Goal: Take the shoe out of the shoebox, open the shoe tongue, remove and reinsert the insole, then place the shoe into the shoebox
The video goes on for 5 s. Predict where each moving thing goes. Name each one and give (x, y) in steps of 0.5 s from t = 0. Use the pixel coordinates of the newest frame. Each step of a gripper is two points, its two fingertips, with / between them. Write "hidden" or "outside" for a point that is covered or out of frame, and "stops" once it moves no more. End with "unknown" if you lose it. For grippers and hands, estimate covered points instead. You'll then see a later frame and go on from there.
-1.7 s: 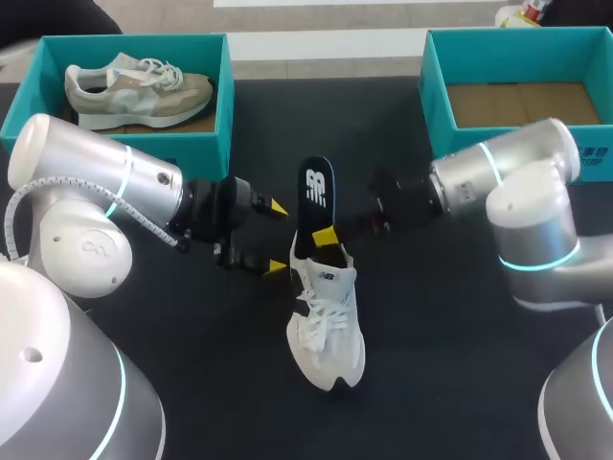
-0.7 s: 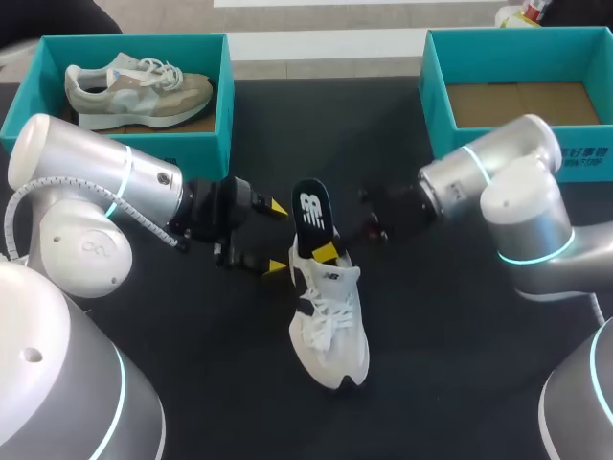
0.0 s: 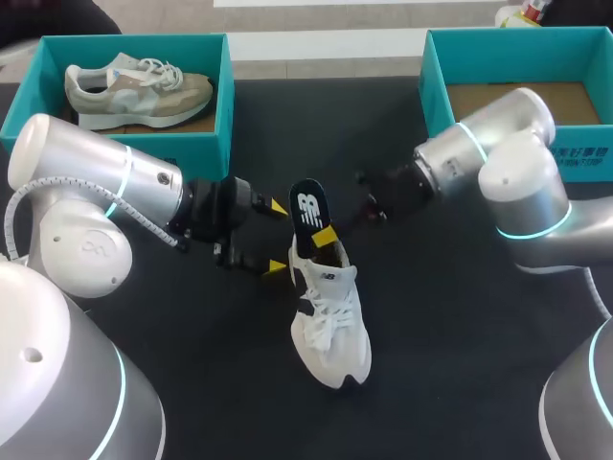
black insole: (320, 264) (321, 267) (321, 270) (322, 272) (324, 272) (325, 276) (326, 281) (327, 287) (328, 284) stops
robot's right gripper: (315, 246)/(314, 245) (315, 261)/(315, 261) (314, 256)/(314, 254) (314, 249)/(314, 248) (312, 247)/(312, 245) (311, 244)/(311, 242) (311, 240)/(311, 239) (314, 261)/(314, 261) (313, 255)/(314, 254) (315, 250)/(315, 250) (318, 252)/(319, 252)

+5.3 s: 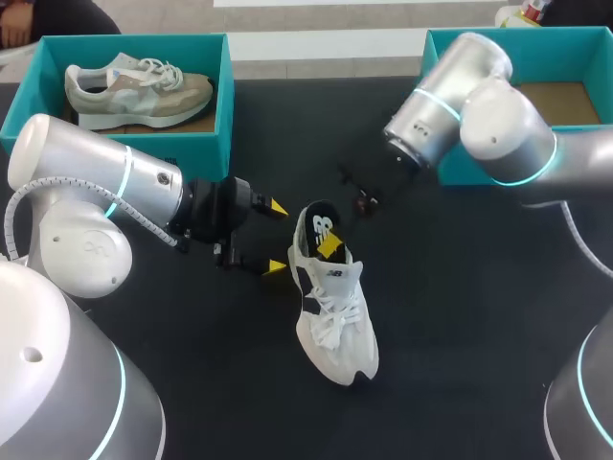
black insole: (329, 281) (329, 281) (329, 282) (329, 284) (329, 285) (330, 286) (330, 293) stops
robot's right gripper: (322, 259)/(323, 259) (320, 260)/(323, 259) (324, 266)/(324, 266) (322, 276)/(322, 276) (320, 270)/(322, 270) (321, 260)/(323, 260) (325, 261)/(325, 261) (323, 275)/(324, 275) (318, 261)/(321, 261) (315, 242)/(320, 241) (316, 243)/(319, 242)

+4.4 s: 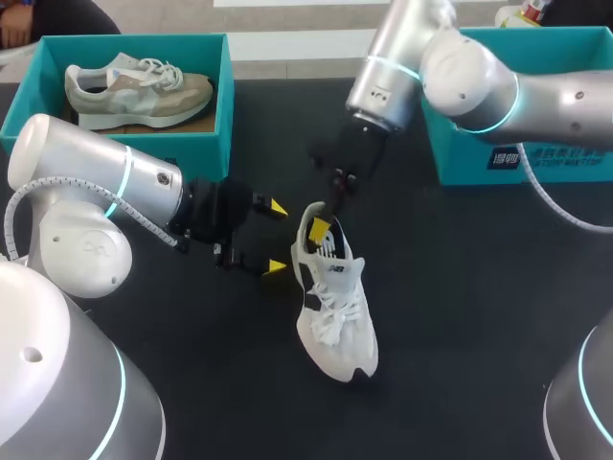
robot's left gripper: (283, 222)/(282, 268) (283, 222)/(282, 268) (283, 222)/(282, 268) (283, 222)/(282, 268) (283, 222)/(282, 268) (283, 222)/(282, 268) (283, 223)/(282, 268) (252, 199)/(248, 242) (225, 177)/(217, 219) stops
robot's right gripper: (316, 246)/(320, 245) (317, 244)/(319, 243) (317, 236)/(318, 236) (311, 239)/(313, 238) (303, 213)/(306, 210) (313, 181)/(313, 181) (320, 184)/(320, 184) (328, 179)/(328, 179) (329, 200)/(329, 200) (332, 202)/(332, 202) (333, 215)/(333, 215)

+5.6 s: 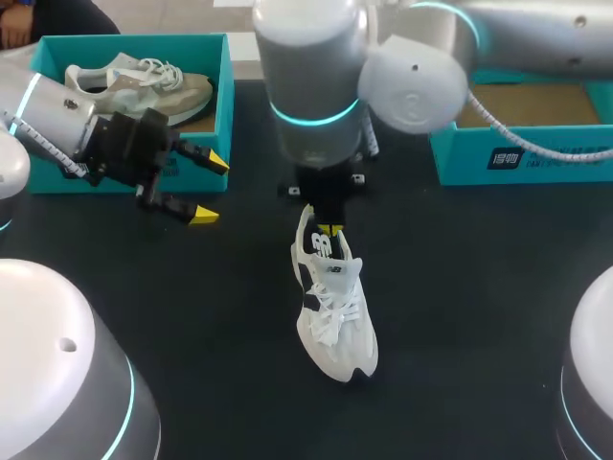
robot's right gripper: (333, 233)/(333, 233) (332, 260)/(332, 260) (338, 264)/(338, 264) (330, 265)/(330, 265) (323, 250)/(323, 250) (316, 255)/(316, 255) (329, 268)/(329, 268) (332, 277)/(342, 276) (302, 279)/(347, 273) (300, 276)/(351, 268) (302, 284)/(356, 278)

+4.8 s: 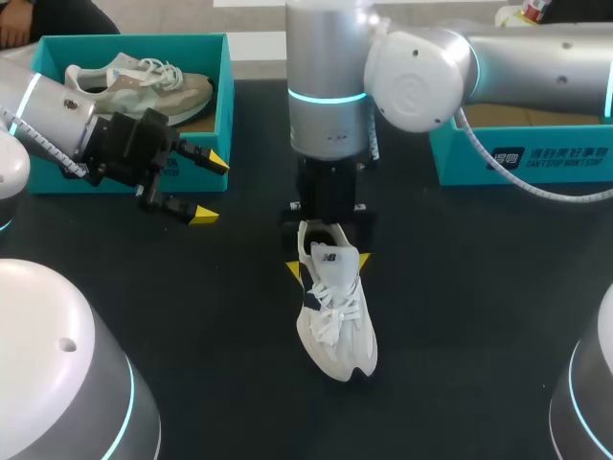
white sneaker: (333, 296) (333, 296) (333, 296) (333, 296) (333, 296) (333, 296) (333, 296) (333, 296) (333, 296) (335, 290) (337, 284)
robot's right gripper: (299, 279)/(352, 273) (306, 291)/(363, 289) (316, 288)/(352, 286) (327, 272)/(348, 269) (330, 254)/(346, 251) (325, 246)/(341, 242) (326, 227)/(362, 200) (310, 233)/(338, 195) (321, 239)/(326, 196) (321, 234)/(318, 210) (328, 219)/(328, 213)

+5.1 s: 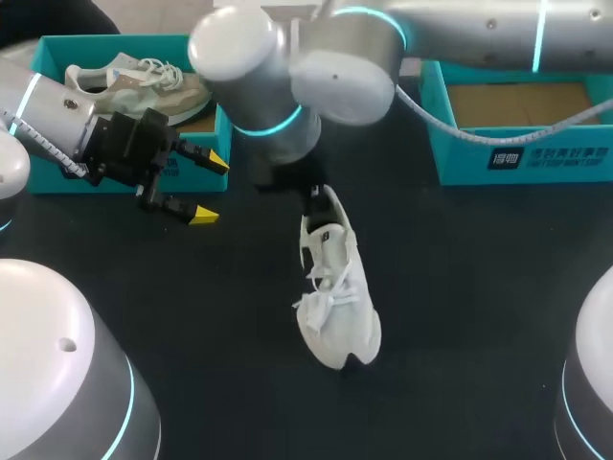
white sneaker: (337, 283) (354, 232) (395, 204) (442, 181) (490, 158) (525, 126) (595, 85) (608, 79) (604, 82) (595, 80) (562, 57)
robot's right gripper: (329, 213)/(329, 207) (340, 148)/(340, 141) (347, 139)/(347, 132) (430, 101)/(429, 94) (482, 83)/(482, 77) (511, 65)/(511, 59) (589, 39)/(588, 33) outside outside outside outside

